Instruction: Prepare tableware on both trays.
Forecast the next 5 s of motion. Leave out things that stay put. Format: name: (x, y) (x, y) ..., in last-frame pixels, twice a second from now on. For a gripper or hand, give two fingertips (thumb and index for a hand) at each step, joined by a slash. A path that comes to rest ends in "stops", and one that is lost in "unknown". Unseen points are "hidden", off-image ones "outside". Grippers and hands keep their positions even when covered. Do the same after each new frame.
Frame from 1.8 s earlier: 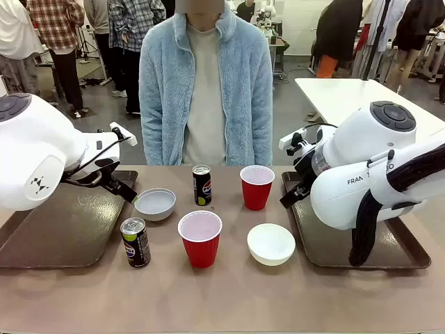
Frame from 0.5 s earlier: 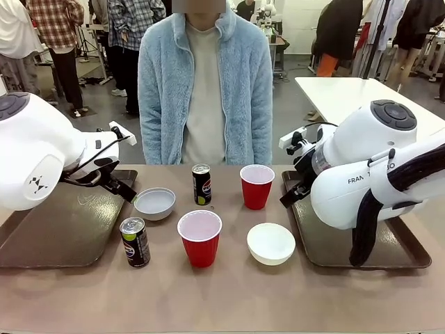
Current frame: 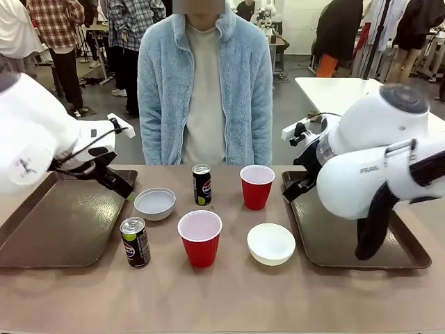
hand on the left: outside outside outside outside outside outside outside outside outside (171, 154)/(167, 161) (196, 163)/(189, 173)
robot's left gripper: (129, 198)/(106, 183) (76, 225)/(59, 206) (67, 231)/(50, 213) (63, 215)/(54, 216) (11, 165)/(16, 186) outside outside outside stops
robot's right gripper: (312, 182)/(288, 198) (356, 192)/(330, 212) (373, 217)/(348, 239) (374, 222)/(353, 222) (397, 197)/(390, 177) (433, 203)/(425, 181) outside/(442, 184) stops

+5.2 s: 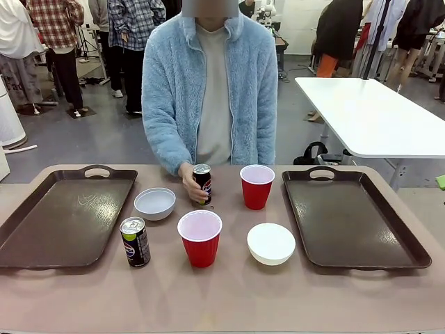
black Pepsi can: (202, 185) (200, 164) (199, 94) (193, 81) (91, 134) (67, 160) (63, 175) stops
white bowl: (271, 244) (271, 244) (271, 244) (271, 244) (271, 244) (271, 244) (271, 244) (271, 244) (275, 239) (274, 238) (270, 221)
hand on the left: (210, 177)/(201, 189) (208, 159)/(204, 170) (190, 91)/(212, 101) (180, 79)/(207, 88) (96, 125)/(77, 131) (76, 157)/(47, 157) (72, 179)/(43, 173) outside outside outside outside
robot's right gripper: outside/(441, 185) (436, 207)/(414, 185) (389, 210)/(351, 196) (334, 221)/(297, 216) (315, 218)/(281, 216) (317, 219)/(284, 216) (314, 232)/(281, 231) (297, 244)/(288, 243) (298, 240)/(292, 240) (296, 237)/(294, 237) (293, 222)/(292, 222)

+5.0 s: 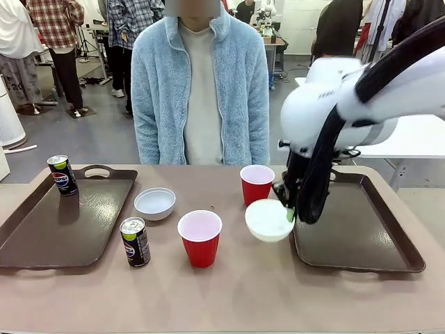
red plastic cup: (257, 186) (257, 186) (257, 186) (255, 187) (258, 184) (313, 161) (343, 181) stops
white bowl: (270, 221) (320, 196) (361, 191) (357, 221) (353, 225) stops
hand on the right: outside (253, 154)/(257, 161) (251, 145)/(254, 152) (244, 177)/(272, 185) (245, 173)/(274, 181) (295, 154)/(331, 161) (322, 177)/(353, 173) (312, 177)/(346, 169) outside outside outside
robot's right gripper: (293, 222)/(292, 222) (335, 191)/(334, 191) (383, 197)/(382, 197) (379, 224)/(377, 224) (375, 229)/(373, 229) (392, 228)/(358, 220) (387, 226)/(358, 221) (390, 221)/(348, 219) (389, 218)/(346, 216) stops

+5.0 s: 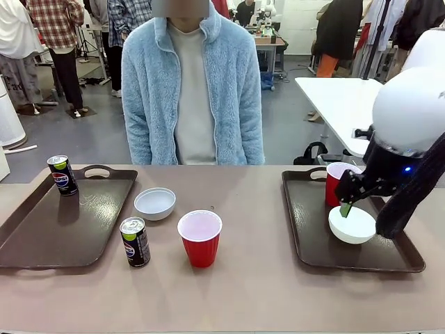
red plastic cup: (200, 238) (200, 238) (200, 238) (200, 238) (200, 238) (200, 235) (192, 150) (184, 65) (134, 137) (85, 184) (65, 196)
hand on the left: outside outside outside (193, 152)/(188, 164) (221, 211)/(170, 241) (213, 210)/(179, 235) (189, 144)/(188, 156) (165, 78)/(197, 77) (129, 123)/(116, 130) (96, 169)/(58, 168) outside
robot's left gripper: outside (11, 157)/outside (90, 165)/(61, 163) (138, 164)/(109, 158) (138, 165)/(108, 159) (136, 177)/(108, 173) (122, 193)/(96, 185) (83, 201)/(59, 184) (89, 201)/(64, 186) (93, 199)/(68, 185) (133, 181)/(104, 175)
robot's right gripper: (389, 218)/(346, 215) outside/(416, 171) outside outside stops

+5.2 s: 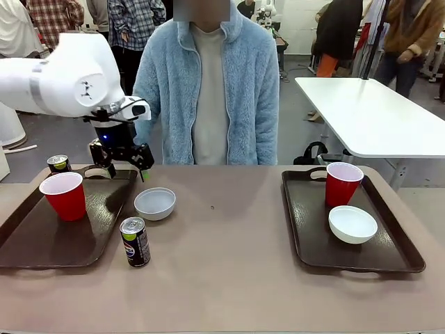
black Pepsi can: (136, 242) (136, 242) (136, 242) (136, 242) (136, 242) (136, 242) (136, 242) (136, 242) (136, 242) (177, 195) (218, 147)
light grey bowl: (155, 204) (155, 204) (155, 204) (156, 204) (154, 205) (125, 198) (97, 192) (69, 206) (26, 223) (44, 223) (62, 222)
hand on the right: outside outside outside outside outside outside (222, 161)/(227, 169) (156, 207)/(159, 223) (141, 224)/(133, 248) (178, 181)/(175, 197) (215, 138)/(216, 147)
robot's left gripper: (145, 182)/(116, 179) (154, 198)/(126, 195) (146, 208)/(141, 208) (149, 210)/(139, 208) (143, 205)/(142, 204) (119, 179)/(118, 179) (82, 192)/(81, 191) (68, 205)/(67, 205) (18, 218)/(17, 218) (21, 221)/(20, 220) (45, 215)/(44, 214)

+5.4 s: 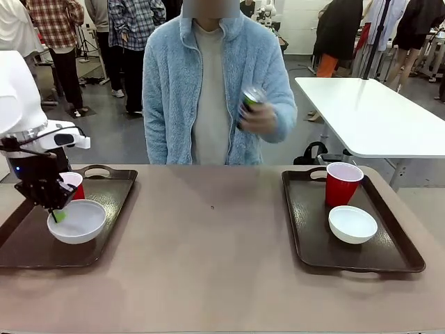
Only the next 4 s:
black Pepsi can: (250, 109) (285, 156) (313, 194) stops
light grey bowl: (76, 221) (77, 229) (78, 235) stops
hand on the right: (244, 103)/(249, 106) (273, 152)/(293, 154) (296, 191)/(328, 193) outside outside outside outside outside outside
robot's left gripper: (59, 221)/(57, 221) (55, 236)/(54, 236) (65, 238)/(51, 238) (67, 235)/(49, 235) (69, 206)/(34, 206) (61, 197)/(24, 196) (62, 197)/(25, 196) (62, 197)/(25, 196) (56, 171)/(33, 181)

